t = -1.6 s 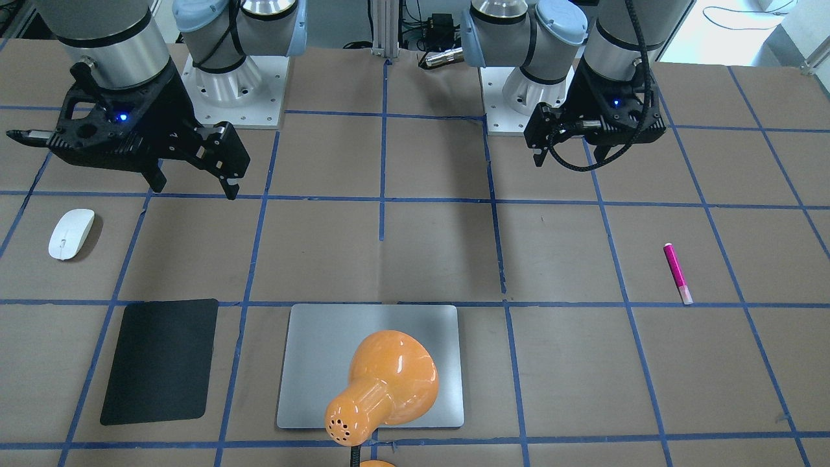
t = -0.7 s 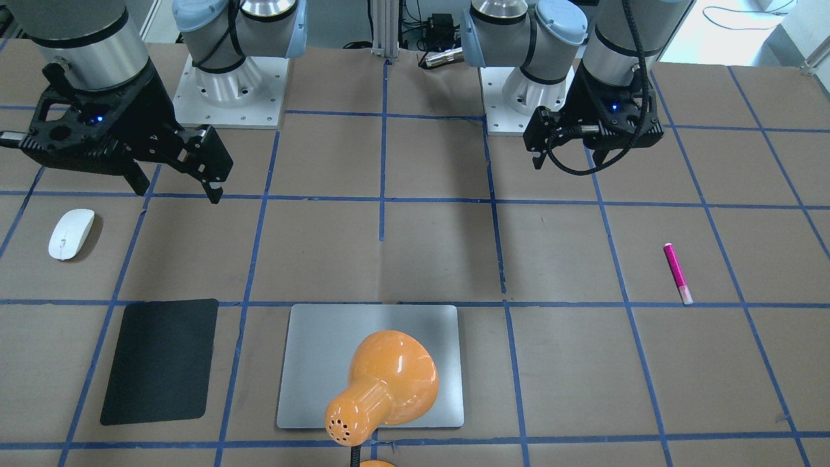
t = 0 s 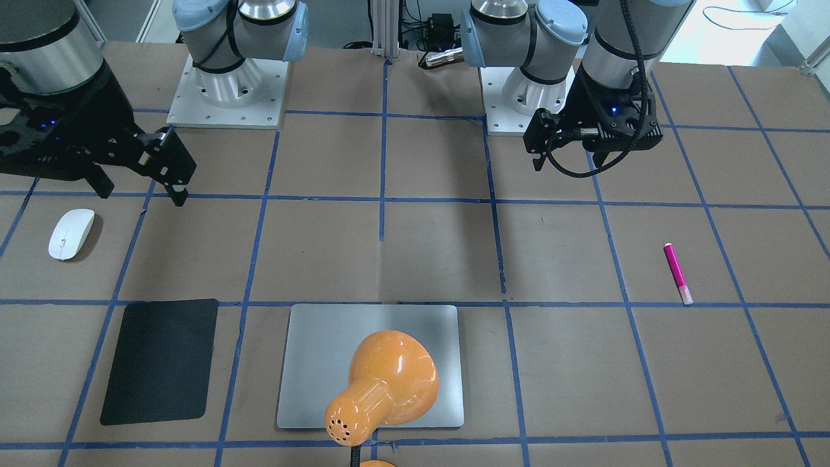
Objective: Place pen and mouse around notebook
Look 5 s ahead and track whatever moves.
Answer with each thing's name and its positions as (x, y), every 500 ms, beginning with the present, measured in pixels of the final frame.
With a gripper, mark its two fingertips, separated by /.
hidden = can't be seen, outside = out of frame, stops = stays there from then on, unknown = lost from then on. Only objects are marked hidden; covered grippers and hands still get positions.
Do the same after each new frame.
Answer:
white computer mouse: (71, 233) (71, 233) (71, 233) (71, 233) (71, 233) (71, 233) (71, 233) (72, 233) (75, 252) (82, 297) (88, 342)
robot's left gripper: (592, 165)/(538, 167) (592, 165)/(538, 168) (593, 165)/(538, 168) (593, 164)/(539, 167) (602, 170)/(548, 173) (637, 184)/(586, 188) (670, 192)/(621, 195) (703, 202)/(662, 209) (725, 234)/(684, 238) (718, 255)/(678, 258) (697, 269)/(657, 271)
robot's right gripper: (180, 200)/(111, 193) (92, 203)/(22, 196) (37, 189)/outside (25, 193)/outside (70, 208)/(21, 206) (92, 222)/(46, 219) (95, 229)/(51, 228) (95, 233)/(58, 231) (88, 233)/(59, 231) (65, 257)/(32, 258) (113, 331)/(72, 337)

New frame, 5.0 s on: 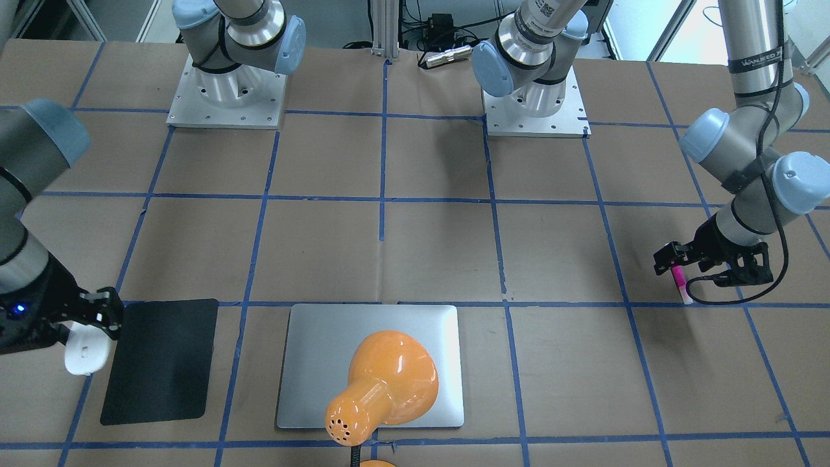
white computer mouse: (88, 344) (127, 359) (152, 368) stops
pink pen: (677, 274) (677, 274) (677, 274) (677, 274) (683, 273) (690, 272) (696, 272) (643, 290) (554, 286) (481, 281) (443, 274)
robot's left gripper: (697, 269)/(657, 272) (699, 275)/(657, 276) (692, 278)/(657, 278) (688, 276)/(664, 277) (684, 277)/(669, 278) (687, 277)/(679, 277) (700, 277)/(693, 279) (647, 292)/(641, 295) (555, 290)/(550, 296) (471, 276)/(467, 282) (420, 258)/(417, 264)
robot's right gripper: (116, 333)/(75, 340) (174, 361)/(137, 367) (172, 361)/(136, 364) (176, 357)/(129, 361) (161, 323)/(103, 324) (205, 251)/(143, 244) (260, 178)/(193, 168) (261, 169)/(192, 162) (246, 169)/(176, 163) (232, 168)/(161, 163) (234, 167)/(163, 163)

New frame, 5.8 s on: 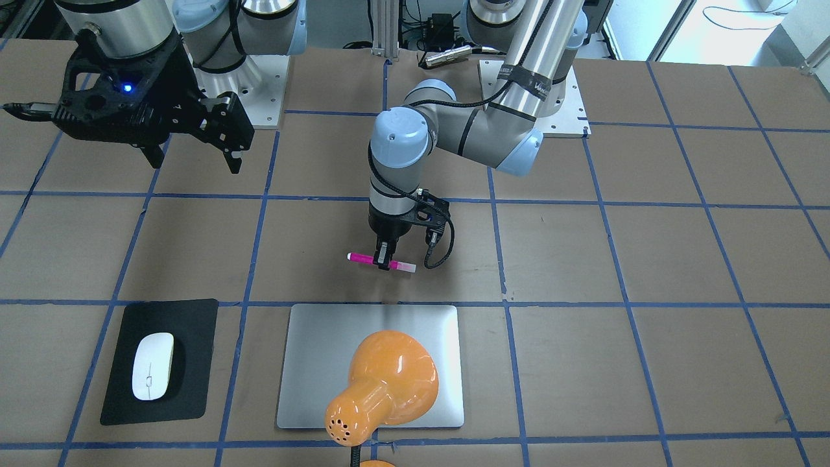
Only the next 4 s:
robot's left gripper: (386, 261)/(384, 267) (378, 257)/(375, 265) (391, 242)/(372, 272) (445, 248)/(415, 275) (507, 247)/(469, 269) (561, 241)/(515, 253) (593, 201)/(540, 206) (593, 158)/(537, 154) (610, 154)/(554, 149)

